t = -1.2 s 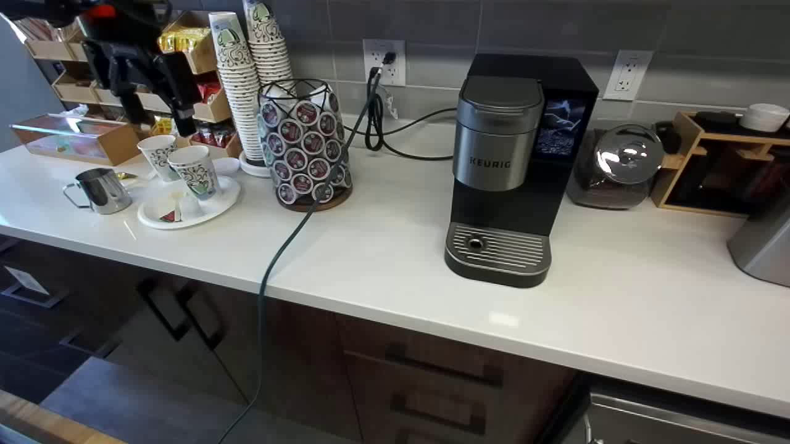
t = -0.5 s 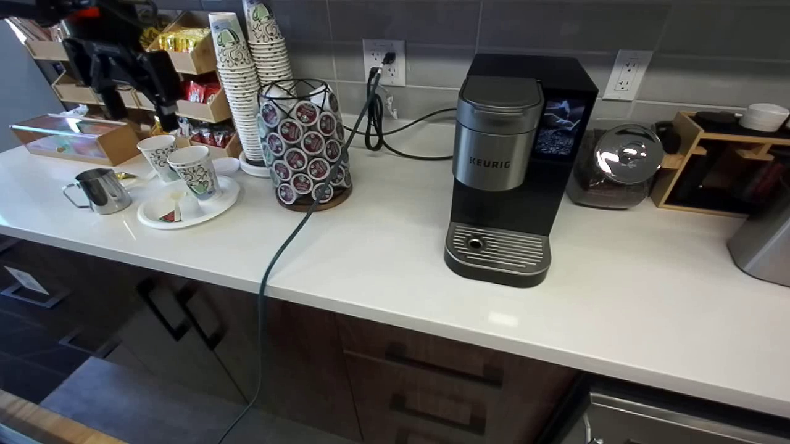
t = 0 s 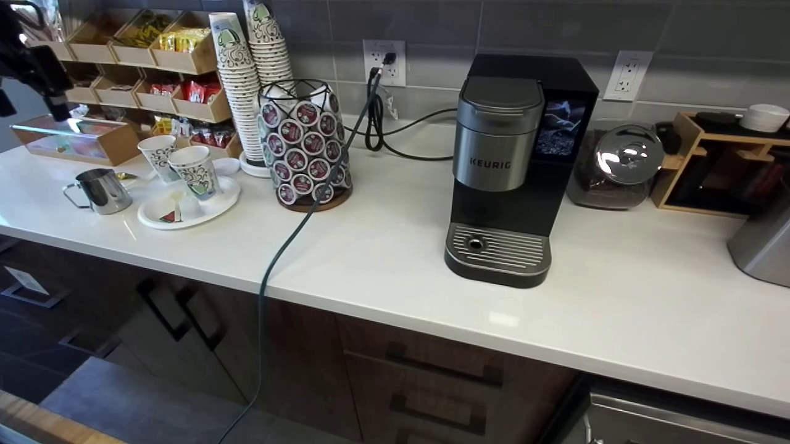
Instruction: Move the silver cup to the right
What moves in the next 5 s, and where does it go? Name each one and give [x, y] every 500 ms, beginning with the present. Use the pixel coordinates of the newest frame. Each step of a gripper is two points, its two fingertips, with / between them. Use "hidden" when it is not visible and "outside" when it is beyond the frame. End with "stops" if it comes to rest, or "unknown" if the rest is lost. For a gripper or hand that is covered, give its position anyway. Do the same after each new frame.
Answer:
silver cup with handle: [101, 191] [101, 191] [101, 191] [101, 191] [101, 191] [101, 191] [101, 191] [87, 182] [79, 172] [110, 183] [137, 187]
gripper: [65, 119]/[13, 115] [38, 123]/outside [4, 142]/outside [9, 160]/outside [83, 181]/[76, 162] [85, 184]/[76, 167] [99, 190]/[95, 181] [93, 187]/[93, 186] [81, 165]/[81, 164] [116, 177]/[115, 176] [138, 178]/[137, 177]

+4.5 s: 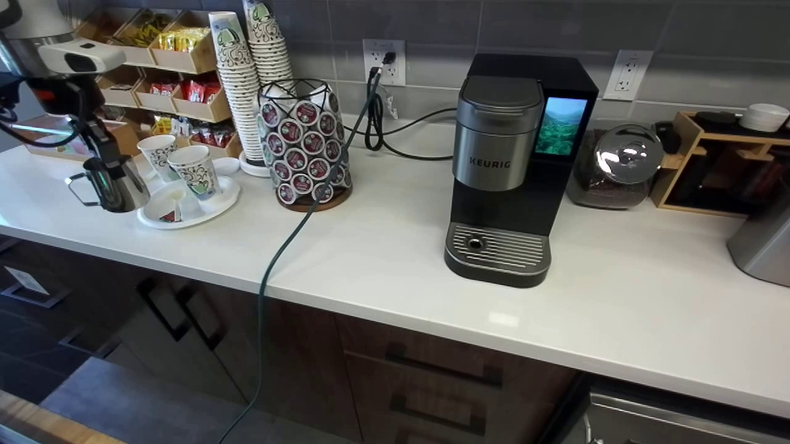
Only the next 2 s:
silver cup with handle: [112, 184] [139, 187] [179, 202] [218, 217] [226, 220]
gripper: [119, 178]/[118, 177] [142, 178]/[141, 178] [202, 195]/[201, 195] [228, 207]/[227, 207] [240, 199]/[224, 194]

